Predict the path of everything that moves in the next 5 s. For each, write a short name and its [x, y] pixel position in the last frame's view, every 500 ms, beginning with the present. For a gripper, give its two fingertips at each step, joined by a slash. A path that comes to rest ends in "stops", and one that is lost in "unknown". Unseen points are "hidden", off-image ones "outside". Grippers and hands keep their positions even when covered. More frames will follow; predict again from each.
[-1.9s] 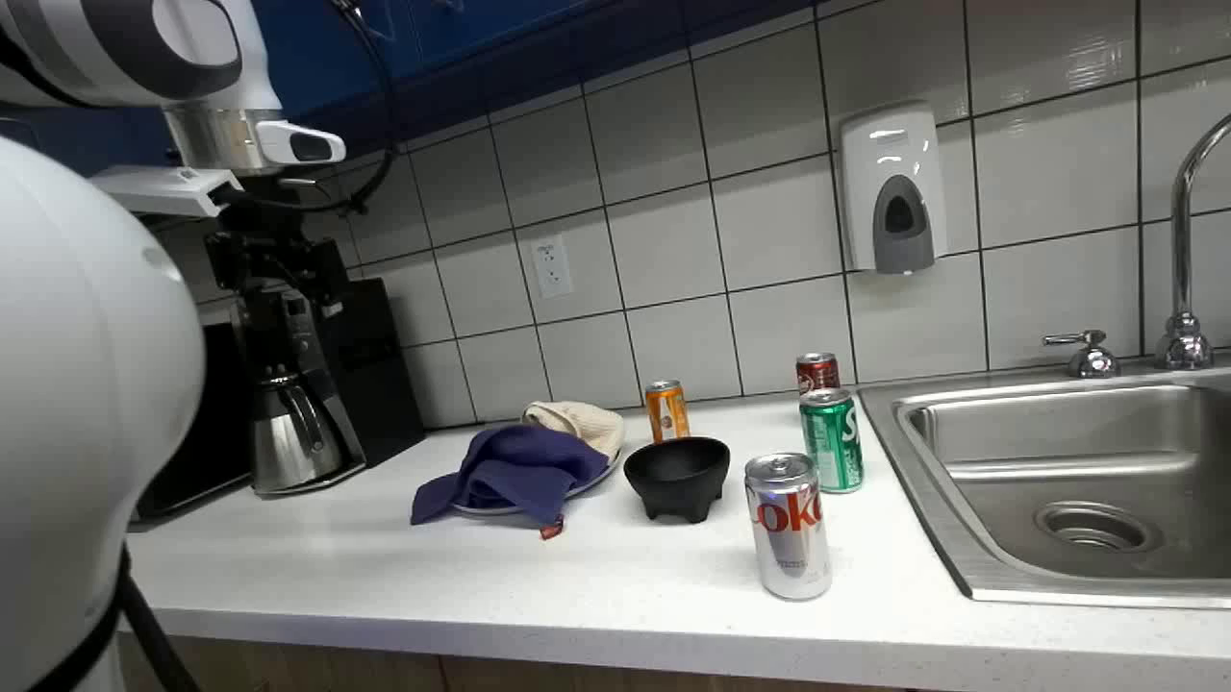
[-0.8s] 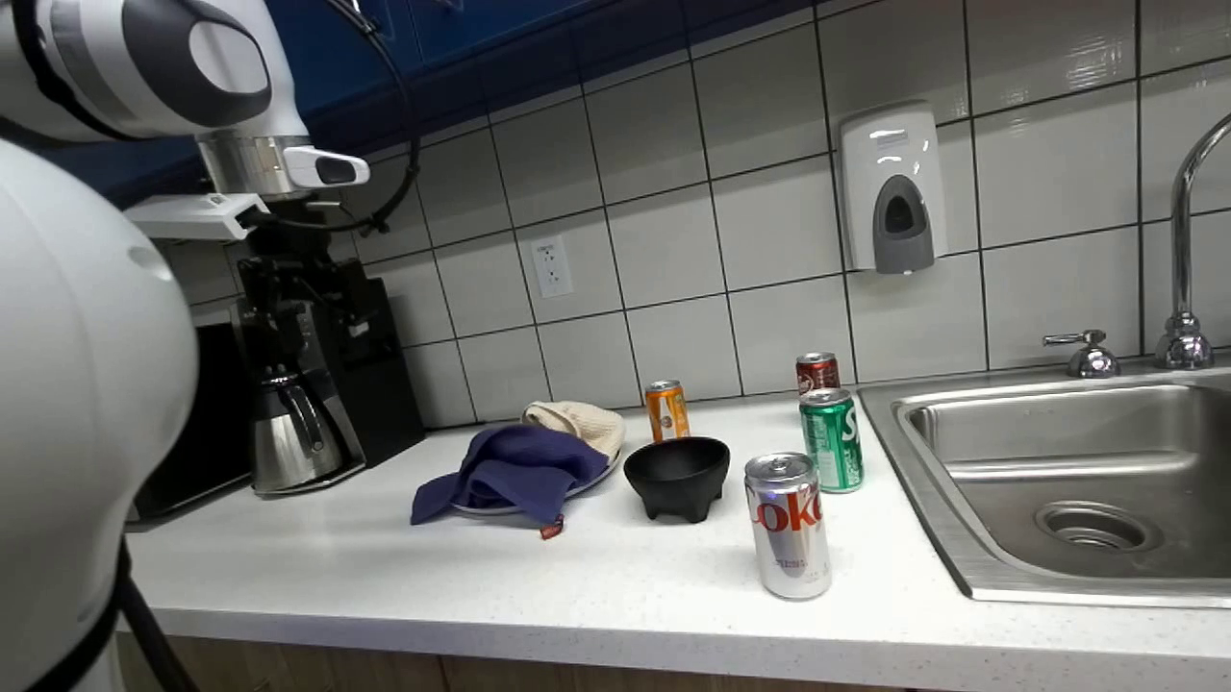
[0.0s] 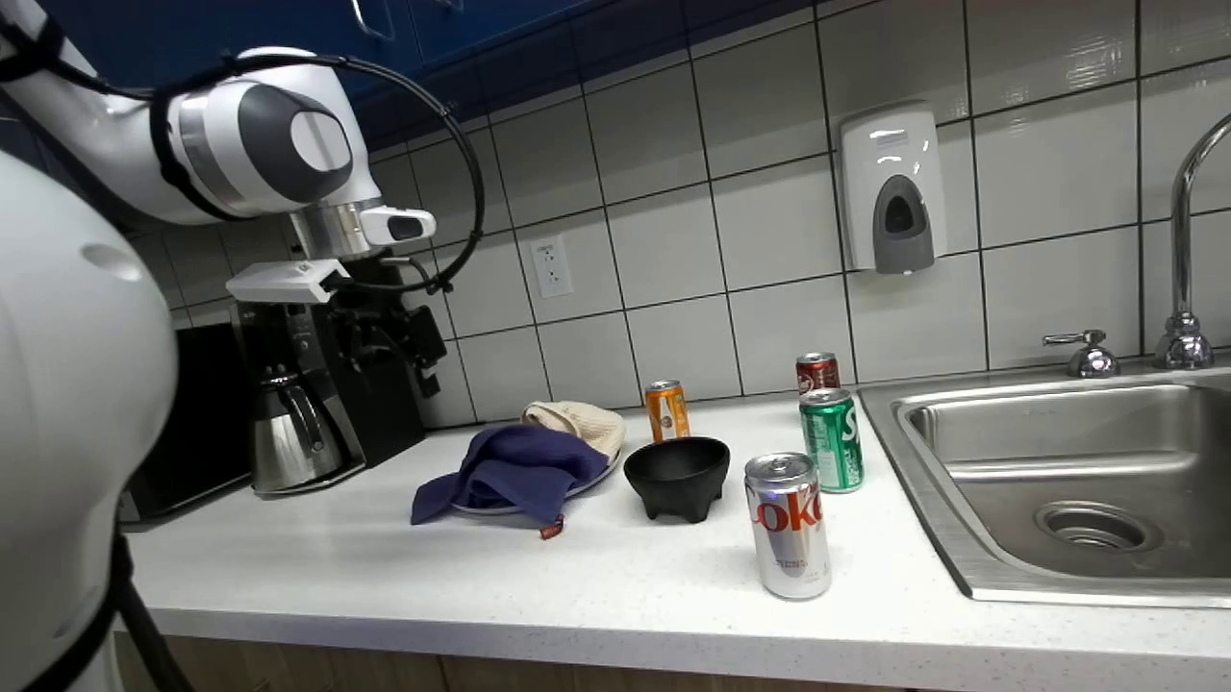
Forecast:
purple cloth: [514, 475] [514, 475] [514, 475] [513, 475] [510, 482] [503, 483] [497, 484] [480, 472] [455, 443] [425, 427] [383, 440]
gripper: [431, 390]/[378, 386] [464, 423]/[414, 417] [493, 441]/[446, 433] [513, 453]/[469, 443] [511, 471]/[470, 457] [503, 477]/[475, 465] [493, 473]/[487, 471] [472, 447]/[470, 446] [441, 405]/[439, 405] [407, 384]/[404, 384] [361, 401]/[358, 401]

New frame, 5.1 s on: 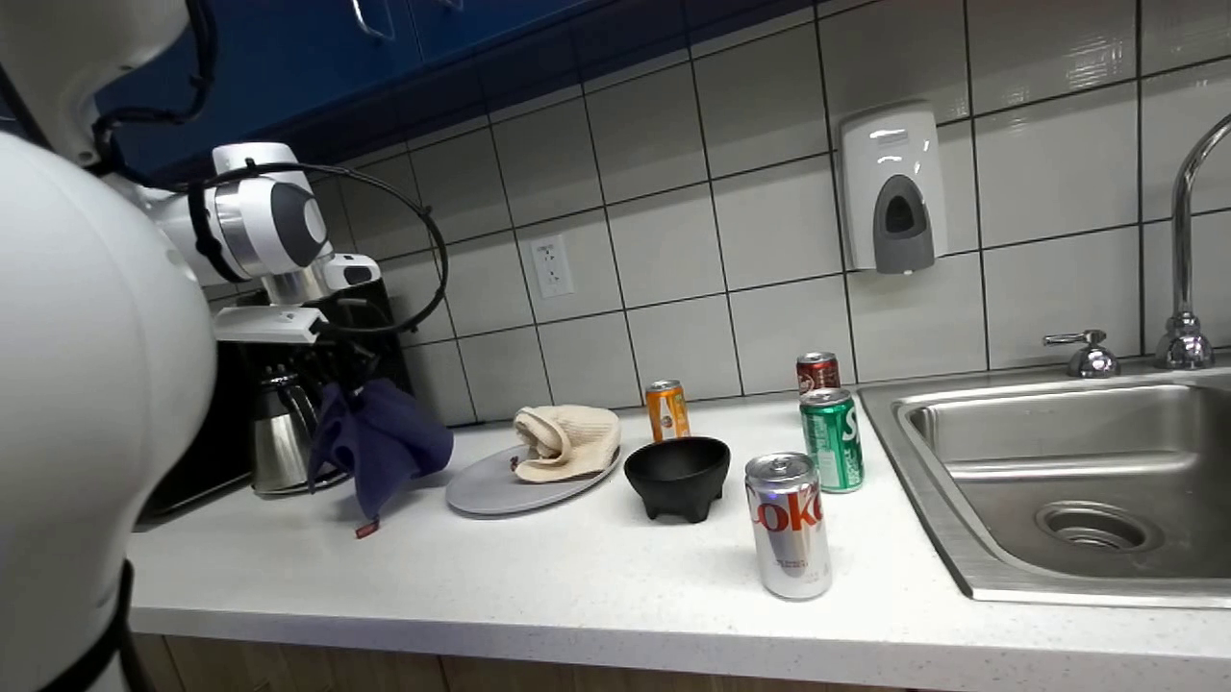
purple cloth: [377, 442] [372, 473] [364, 490] stops
gripper: [356, 405]/[353, 405] [348, 439]/[345, 439] [355, 452]/[335, 450] [379, 429]/[329, 425] [413, 407]/[362, 404] [467, 402]/[417, 405] [501, 405]/[452, 411] [531, 408]/[483, 414] [547, 414]/[501, 421] [557, 421]/[513, 428] [573, 427]/[528, 433]

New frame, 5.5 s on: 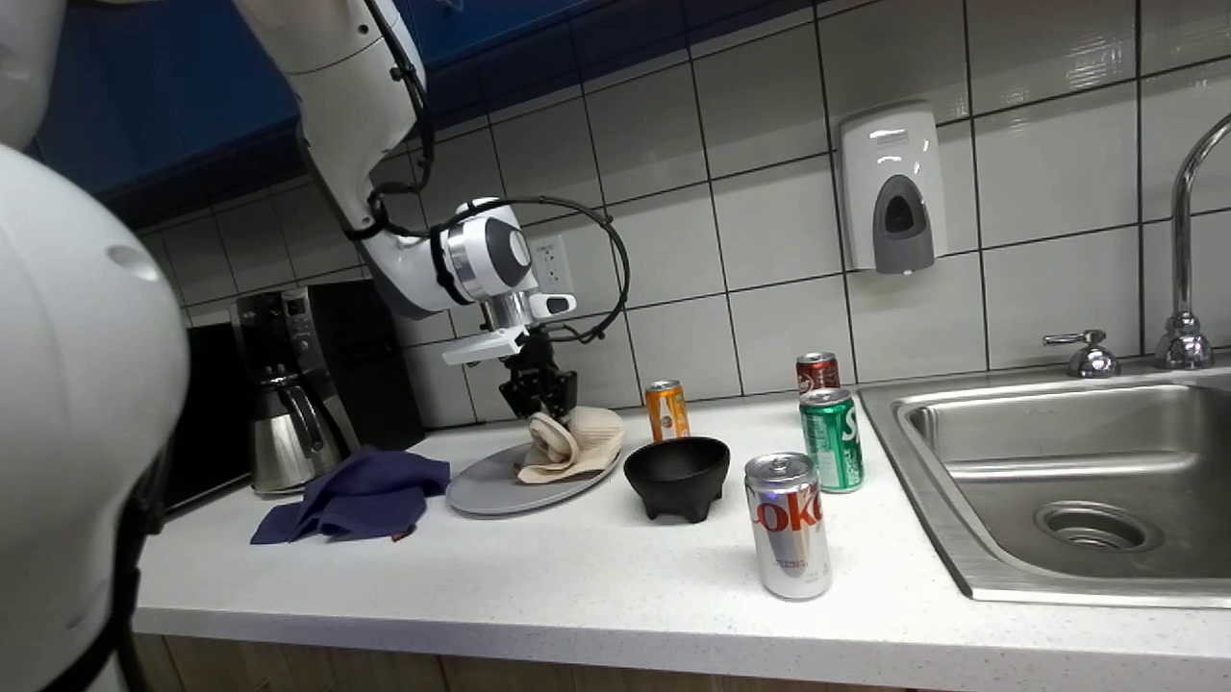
cream cloth: [571, 444] [568, 439] [548, 425] [518, 415] [501, 409] [490, 409] [485, 418] [481, 427] stops
gripper: [565, 437]/[544, 438] [553, 433]/[550, 433] [525, 405]/[522, 406] [495, 394]/[492, 395] [481, 388]/[478, 389] [471, 390]/[467, 390] [467, 401]/[463, 402] [466, 414]/[463, 415] [475, 411]/[454, 416] [486, 392]/[440, 403] [496, 381]/[450, 392]

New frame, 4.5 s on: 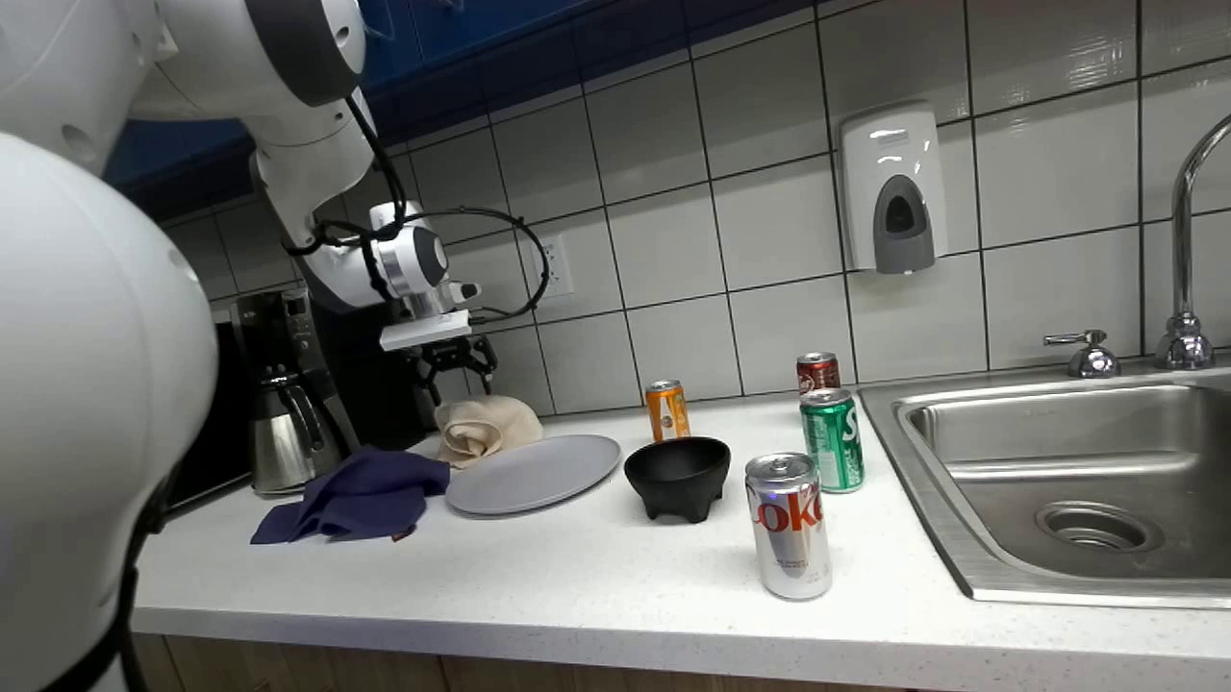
gripper: [487, 390]/[441, 402] [497, 380]/[450, 391] [495, 383]/[446, 394] [509, 389]/[455, 400] [535, 396]/[476, 407] [566, 393]/[502, 405] [616, 378]/[545, 390] [659, 381]/[585, 390] [707, 387]/[628, 391] [742, 391]/[659, 389] [776, 413]/[688, 401]

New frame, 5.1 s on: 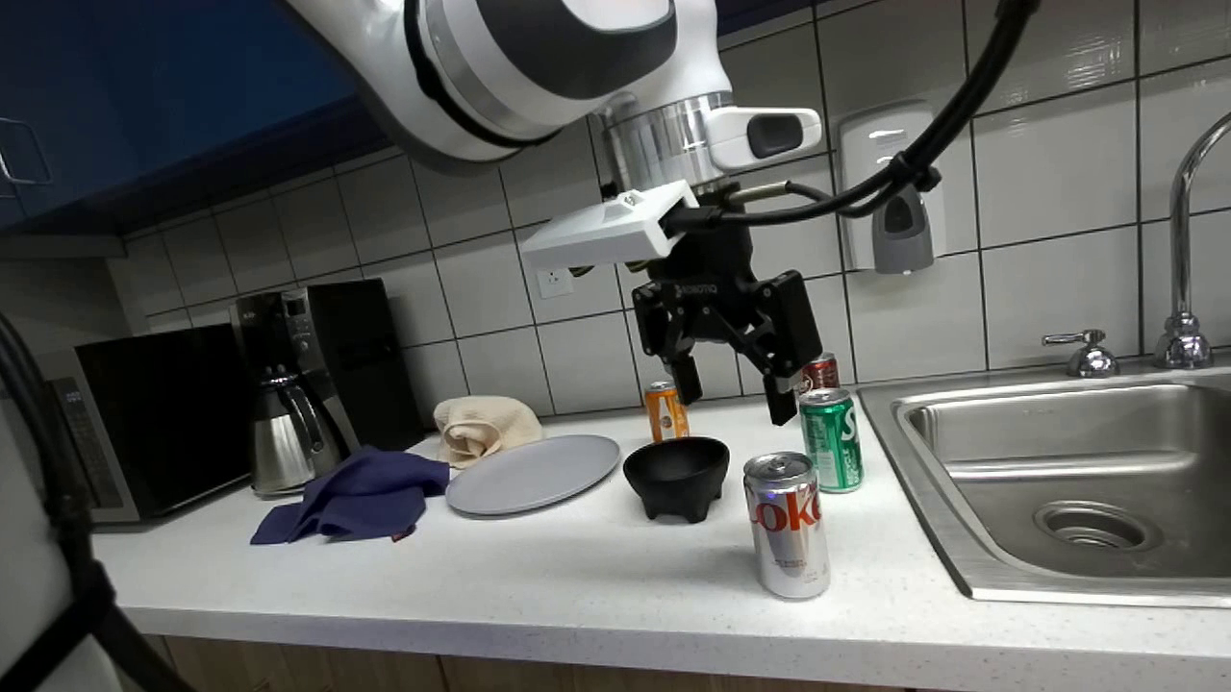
silver Diet Coke can: [787, 525] [787, 525] [787, 525] [787, 525] [787, 525] [787, 525] [787, 525] [789, 527] [788, 526] [772, 490] [737, 428]
gripper: [785, 418]/[694, 404] [798, 431]/[705, 414] [794, 455]/[701, 435] [795, 477]/[704, 454] [809, 489]/[720, 466] [823, 502]/[736, 475] [832, 512]/[744, 484] [839, 514]/[752, 487] [820, 519]/[763, 501] [805, 487]/[750, 474] [765, 415]/[713, 412]

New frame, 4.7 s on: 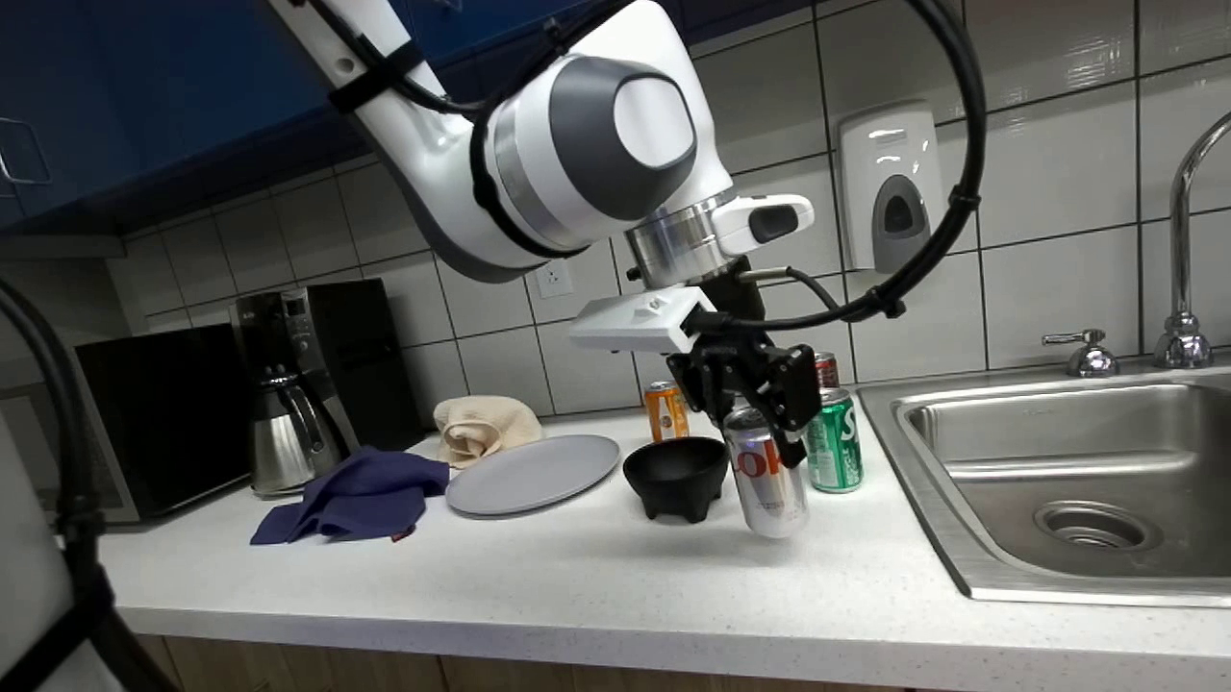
silver Diet Coke can: [766, 471] [722, 406] [675, 376] [620, 373] [572, 373] [547, 383] [525, 399] [521, 410] [521, 419] [520, 427] [519, 431]
gripper: [795, 463]/[741, 453] [749, 393]/[699, 392] [698, 361]/[651, 364] [631, 361]/[590, 365] [595, 357]/[557, 362] [565, 368]/[530, 373] [538, 386]/[504, 391] [537, 397]/[504, 403] [534, 405]/[501, 411] [534, 415]/[501, 421] [537, 418]/[503, 424]

